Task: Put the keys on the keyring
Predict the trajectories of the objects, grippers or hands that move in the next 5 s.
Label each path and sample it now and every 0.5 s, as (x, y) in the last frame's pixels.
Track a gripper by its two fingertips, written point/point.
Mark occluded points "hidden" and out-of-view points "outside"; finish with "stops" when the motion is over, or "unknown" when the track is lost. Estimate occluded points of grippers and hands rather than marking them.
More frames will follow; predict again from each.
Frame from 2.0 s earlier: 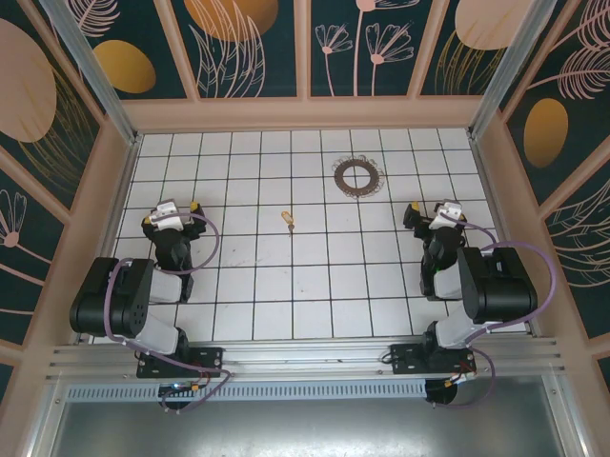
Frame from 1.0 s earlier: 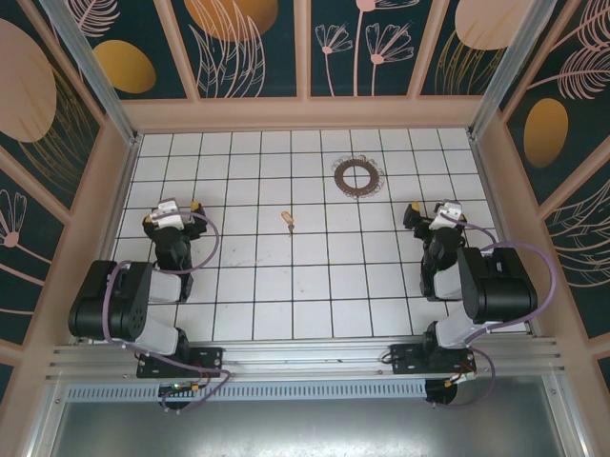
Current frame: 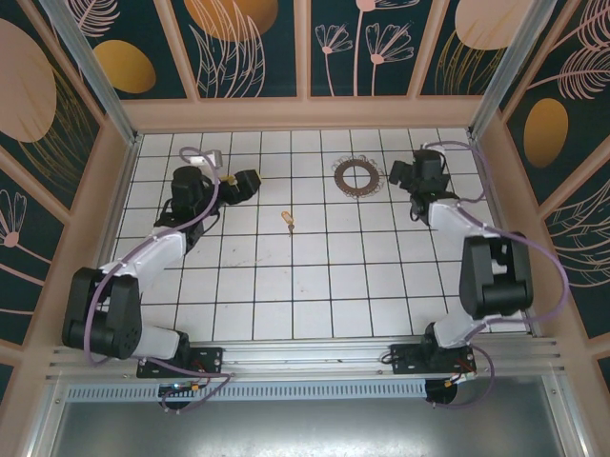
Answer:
metal disc with keyrings: (357, 177) (357, 177) (357, 177) (357, 177) (354, 192) (349, 220) (349, 223) (349, 223) (349, 223) stops
robot's left gripper: (234, 179)/(257, 174) (278, 175)/(305, 174) (283, 186)/(310, 185) (281, 185)/(309, 184) (275, 187)/(303, 185) (271, 193)/(299, 192) (272, 200)/(298, 201) stops
robot's right gripper: (402, 168)/(433, 177) (365, 167)/(393, 168) (353, 183)/(370, 181) (351, 187)/(359, 186) (350, 205)/(356, 204) (345, 232)/(355, 231) (327, 217)/(335, 216) (328, 217)/(335, 217) (326, 214)/(333, 213) (325, 213)/(332, 212) (318, 212)/(325, 211)

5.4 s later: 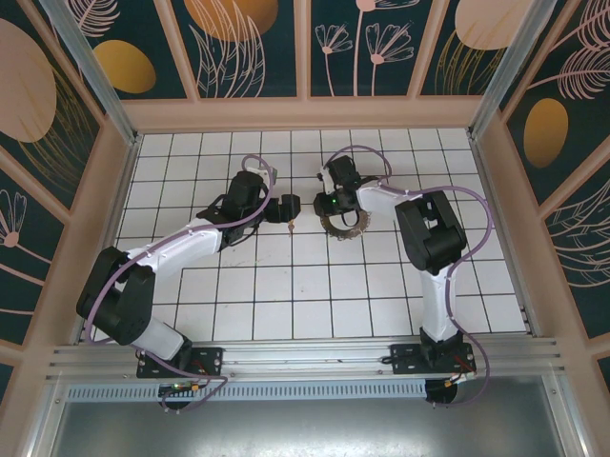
metal disc with keyrings: (344, 217) (344, 217) (343, 218) (343, 218) (343, 218) (343, 218) (344, 220) (326, 215) (332, 211) (319, 225) (301, 225)
robot's left gripper: (271, 201)/(296, 202) (275, 199)/(296, 199) (296, 198)/(314, 200) (307, 204)/(320, 207) (313, 208)/(322, 210) (317, 209)/(324, 211) (324, 213)/(324, 213) (320, 201)/(320, 201) (317, 189)/(317, 189) (317, 200)/(317, 201) (320, 206)/(320, 206)
robot's right gripper: (318, 209)/(325, 208) (321, 215)/(328, 214) (336, 219)/(357, 217) (342, 214)/(365, 214) (341, 213)/(365, 213) (344, 212)/(367, 212) (350, 211)/(374, 212) (356, 210)/(371, 206) (343, 207)/(352, 197) (339, 211)/(344, 198) (329, 220)/(332, 207)

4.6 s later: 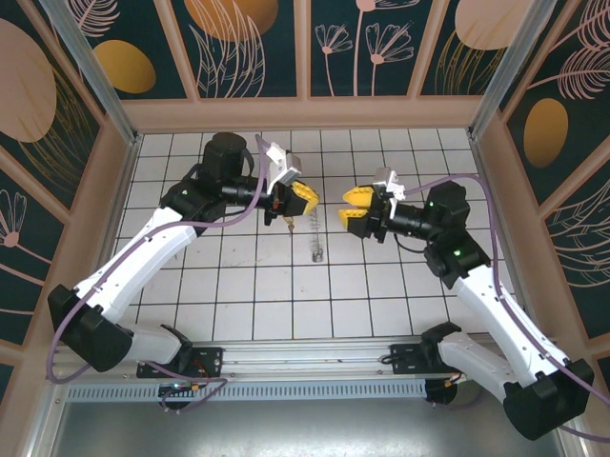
metal disc with keyrings: (315, 228) (299, 225) (314, 227) (328, 228) (326, 227) (320, 240) (313, 260) (308, 274) stops
robot's left gripper: (317, 201)/(317, 201) (320, 206)/(320, 206) (324, 208)/(324, 208) (325, 206)/(325, 206) (325, 206)/(325, 206) (324, 208)/(324, 210) (320, 217)/(320, 218) (314, 220)/(315, 220) (296, 240)/(305, 247) (282, 246)/(295, 251) (278, 236)/(290, 242)
robot's right gripper: (338, 212)/(343, 198) (329, 219)/(332, 207) (323, 217)/(326, 207) (323, 213)/(323, 211) (323, 211)/(323, 210) (323, 214)/(323, 213) (325, 210)/(325, 209) (331, 207)/(333, 203) (341, 240)/(356, 234) (321, 293)/(335, 285) (318, 291)/(330, 284)

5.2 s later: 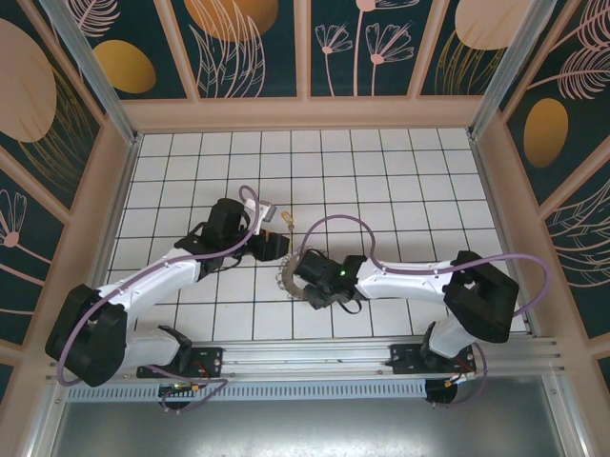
robot's right gripper: (314, 295)/(326, 287) (317, 299)/(327, 292) (324, 298)/(334, 291) (330, 286)/(330, 286) (321, 277)/(322, 276) (324, 284)/(330, 283) (318, 289)/(328, 284) (318, 287)/(329, 282) (313, 280)/(324, 274) (315, 286)/(326, 280) (317, 289)/(327, 283)

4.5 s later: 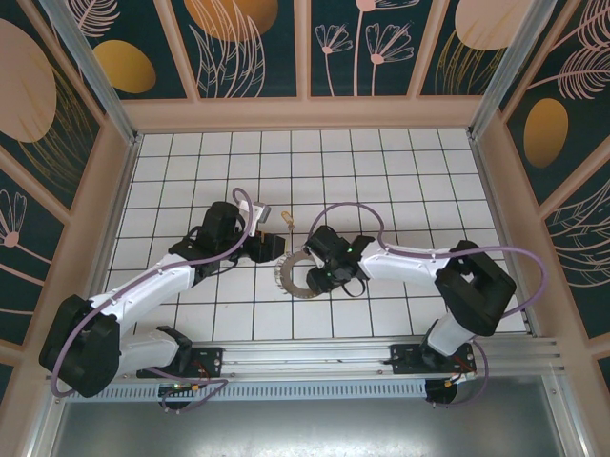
metal disc with keyrings: (305, 274) (307, 277) (310, 280) (312, 282) (314, 284) stops
robot's left gripper: (273, 238)/(286, 243) (273, 238)/(286, 242) (271, 239)/(284, 243) (271, 238)/(285, 243) (271, 237)/(284, 242) (271, 238)/(284, 242) (279, 246)/(290, 250) (292, 261)/(300, 264) (295, 267)/(302, 270) stops
robot's right gripper: (315, 285)/(325, 279) (317, 288)/(327, 283) (318, 296)/(328, 290) (317, 299)/(328, 292) (318, 299)/(329, 292) (322, 303)/(333, 296) (324, 306)/(336, 301) (325, 308)/(337, 304) (323, 306)/(335, 301) stops

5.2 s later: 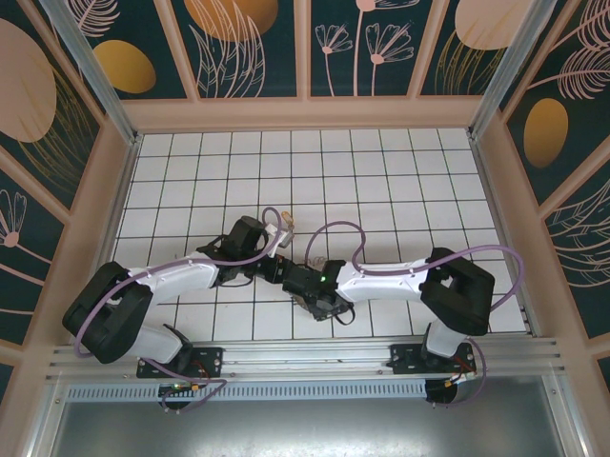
metal disc with keyrings: (317, 285) (317, 285) (317, 285) (318, 286) (319, 287) (320, 287) (314, 282) (315, 263) (312, 261) (309, 263) (309, 265)
robot's left gripper: (295, 271)/(299, 273) (295, 271)/(299, 273) (295, 271)/(299, 273) (295, 270)/(299, 272) (295, 270)/(299, 272) (295, 268)/(299, 270) (295, 252)/(299, 255) (297, 243)/(300, 247) (299, 239)/(300, 251) (300, 234)/(301, 243) (301, 238)/(301, 245)
robot's right gripper: (324, 309)/(334, 305) (331, 310)/(336, 308) (336, 307)/(338, 306) (340, 308)/(344, 306) (336, 303)/(340, 302) (339, 305)/(339, 304) (324, 290)/(325, 290) (308, 249)/(308, 248) (310, 234)/(310, 233) (305, 243)/(305, 243) (305, 243)/(305, 242)

